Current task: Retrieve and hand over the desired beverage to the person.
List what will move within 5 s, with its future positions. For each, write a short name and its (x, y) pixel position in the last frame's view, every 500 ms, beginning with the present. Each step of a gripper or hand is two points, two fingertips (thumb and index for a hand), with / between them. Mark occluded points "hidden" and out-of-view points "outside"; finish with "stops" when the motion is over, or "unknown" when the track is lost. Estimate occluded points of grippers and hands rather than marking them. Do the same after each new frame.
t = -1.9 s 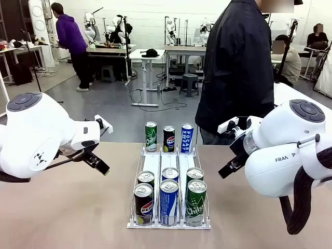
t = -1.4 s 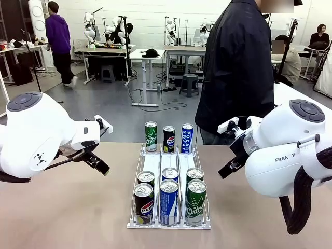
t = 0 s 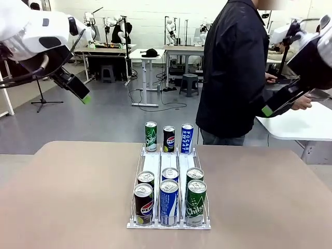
black serving tray: (297, 89) (289, 88) (280, 89) (256, 92) (222, 94) (192, 99) (194, 103) (191, 102) (188, 101) (199, 96) (207, 91)
hand on the left: (310, 95)/(311, 106) (298, 93)/(298, 101) (284, 92)/(281, 98) (239, 92)/(236, 98) (183, 90)/(180, 97) (149, 91)/(149, 98) (150, 93)/(150, 100) (148, 93)/(148, 100) (143, 93)/(145, 100) (145, 92)/(150, 100) (145, 100)/(144, 106)
hand on the right: (276, 77)/(274, 81) (277, 76)/(275, 80) (280, 76)/(278, 80) (276, 80)/(275, 85) (257, 84)/(255, 90) (235, 91)/(235, 99) (240, 95)/(239, 103) (236, 95)/(236, 103) (229, 94)/(230, 101) (236, 90)/(238, 97) (241, 85)/(241, 90)
robot's left gripper: (87, 102)/(67, 87) (85, 102)/(70, 91) outside/(4, 90) outside stops
robot's right gripper: (290, 100)/(266, 113) (297, 108)/(276, 119) outside outside outside stops

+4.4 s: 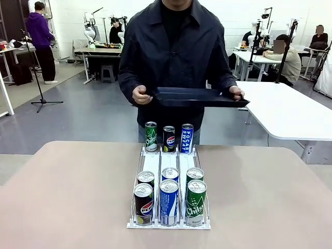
black serving tray: (197, 98) (206, 92) (213, 89) (216, 91) (215, 94) (214, 96) (214, 97) (213, 97) (210, 96) (199, 92) (183, 90)
green Chilsung cider can: (151, 136) (151, 136) (151, 136) (151, 115) (152, 72) (153, 59) (151, 103) (150, 132) (150, 137) stops
hand on the left: (145, 91)/(151, 99) (145, 99)/(145, 105) (150, 113)/(143, 118) (157, 104)/(145, 107) (159, 59)/(146, 59) (160, 48)/(148, 47) (158, 92)/(146, 94) (157, 123)/(145, 127) (155, 123)/(145, 128) (149, 101)/(148, 109) (144, 87)/(152, 96)
hand on the right: (235, 91)/(238, 98) (240, 86)/(240, 92) (245, 84)/(244, 90) (250, 88)/(248, 94) (250, 89)/(248, 95) (248, 90)/(246, 96) (248, 90)/(246, 96) (247, 90)/(246, 96) (245, 89)/(243, 95) (235, 86)/(229, 91) (222, 84)/(209, 89)
robot's right gripper: outside outside outside outside outside outside outside outside outside outside (278, 131)/(251, 137)

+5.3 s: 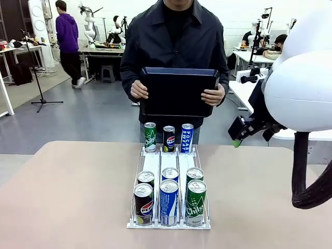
black serving tray: (178, 92) (175, 93) (175, 93) (175, 93) (175, 93) (177, 93) (180, 92) (186, 94) (188, 95) (186, 94) (182, 94)
green Chilsung cider can: (196, 203) (196, 203) (196, 203) (196, 203) (196, 203) (196, 203) (196, 203) (197, 203) (197, 203) (199, 188) (200, 157)
green Chilsung cider can: (194, 189) (194, 189) (194, 189) (194, 189) (194, 189) (194, 189) (194, 189) (194, 189) (194, 189) (194, 195) (195, 203)
hand on the left: (140, 82)/(147, 90) (137, 82)/(144, 91) (135, 82)/(143, 91) (135, 82)/(142, 91) (135, 82)/(143, 91) (139, 81)/(146, 90) (142, 81)/(150, 89) (148, 82)/(156, 90) (150, 82)/(157, 91) (148, 82)/(155, 91) (144, 82)/(152, 90)
robot's right gripper: (266, 139)/(236, 145) (266, 139)/(237, 144) (251, 152)/(220, 155) (230, 186)/(197, 182) (214, 193)/(182, 190) (215, 194)/(184, 191) (217, 195)/(187, 193) (203, 194)/(197, 194) (209, 193)/(191, 193) (208, 188)/(189, 188) (214, 145)/(192, 146)

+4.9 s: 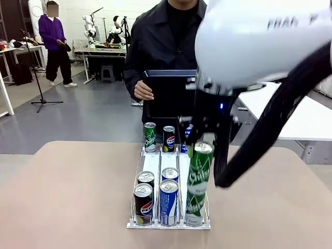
black serving tray: (182, 94) (180, 92) (178, 88) (176, 92) (177, 105) (176, 115) (176, 118) (176, 118) (176, 117) (176, 116) (178, 115)
green Chilsung cider can: (200, 169) (200, 123) (198, 120) (197, 120) (197, 120) (197, 120) (197, 120) (197, 119) (208, 96) (210, 90) (203, 101)
hand on the left: (144, 82)/(152, 90) (142, 81)/(150, 90) (138, 84)/(144, 91) (128, 90)/(137, 101) (130, 95)/(130, 106) (122, 106)/(125, 117) (120, 108)/(122, 120) (119, 108)/(122, 120) (119, 107)/(122, 119) stops
hand on the right: outside outside (227, 88)/(219, 95) (226, 92)/(219, 103) (224, 97)/(222, 106) (228, 106)/(226, 116) (232, 109)/(229, 120) (232, 110)/(230, 120) (232, 108)/(229, 119) (232, 108)/(230, 118) (233, 107)/(231, 117)
robot's right gripper: (212, 156)/(191, 157) (213, 108)/(191, 109) (210, 107)/(188, 107) (210, 107)/(188, 107) (210, 107)/(188, 107) (210, 107)/(188, 107) (210, 107)/(188, 107) (210, 105)/(189, 105) (219, 82)/(199, 83) (219, 79)/(203, 79) (213, 90)/(197, 90)

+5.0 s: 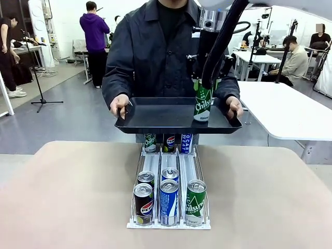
black serving tray: (178, 115) (178, 118) (181, 116) (185, 115) (189, 113) (193, 110) (185, 104) (169, 98) (160, 96) (157, 96) (155, 95)
green Chilsung cider can: (203, 101) (203, 105) (205, 104) (207, 103) (210, 101) (215, 97) (206, 91) (186, 86) (173, 84) (169, 84) (167, 84)
hand on the left: (120, 106)/(123, 117) (121, 107)/(124, 119) (125, 106)/(127, 117) (129, 104)/(131, 116) (133, 103)/(135, 114) (139, 99)/(141, 110) (136, 93)/(137, 103) (127, 90)/(127, 98) (122, 91)/(122, 97) (121, 92)/(120, 97) (118, 91)/(118, 97)
hand on the right: (233, 107)/(231, 117) (232, 109)/(230, 119) (235, 108)/(233, 118) (238, 107)/(235, 117) (242, 106)/(239, 116) (247, 102)/(245, 111) (235, 97)/(232, 105) (212, 92)/(210, 99) (200, 90)/(199, 98) (196, 107)/(197, 115) (184, 122)/(194, 125)
robot's right gripper: (213, 90)/(197, 90) (215, 94)/(195, 94) (215, 93)/(190, 91) (217, 87)/(190, 85) (251, 79)/(217, 75) (284, 122)/(248, 119) (284, 126)/(249, 123) (284, 126)/(249, 123) (285, 125)/(250, 122) outside/(324, 84) outside

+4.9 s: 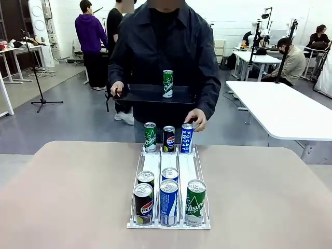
black serving tray: (156, 94) (154, 96) (155, 95) (156, 95) (157, 94) (155, 94) (154, 94) (154, 94) (157, 94) (175, 96) (184, 99)
green Chilsung cider can: (168, 84) (165, 85) (167, 84) (168, 83) (169, 82) (167, 83) (166, 83) (166, 83) (171, 83) (187, 83) (196, 85)
blue Pocari Sweat can: (187, 139) (187, 139) (196, 97) (191, 46) (190, 29) (191, 92) (188, 130) (185, 137) stops
hand on the left: (119, 90)/(119, 96) (117, 92)/(117, 98) (118, 92)/(118, 98) (118, 91)/(118, 97) (119, 90)/(119, 97) (118, 90)/(118, 96) (117, 89)/(116, 95) (117, 89)/(116, 95) (120, 89)/(120, 95) (136, 92)/(135, 98) (143, 95)/(142, 102)
hand on the right: (185, 122)/(195, 125) (184, 123)/(191, 126) (195, 79)/(202, 84) (190, 31)/(199, 34) (189, 9)/(193, 15) (191, 72)/(193, 81) (188, 114)/(189, 123) (184, 123)/(185, 131) (184, 121)/(189, 130) (216, 100)/(209, 112) (229, 96)/(220, 110)
robot's left gripper: outside outside outside outside outside outside outside outside outside outside (33, 102)/(27, 99)

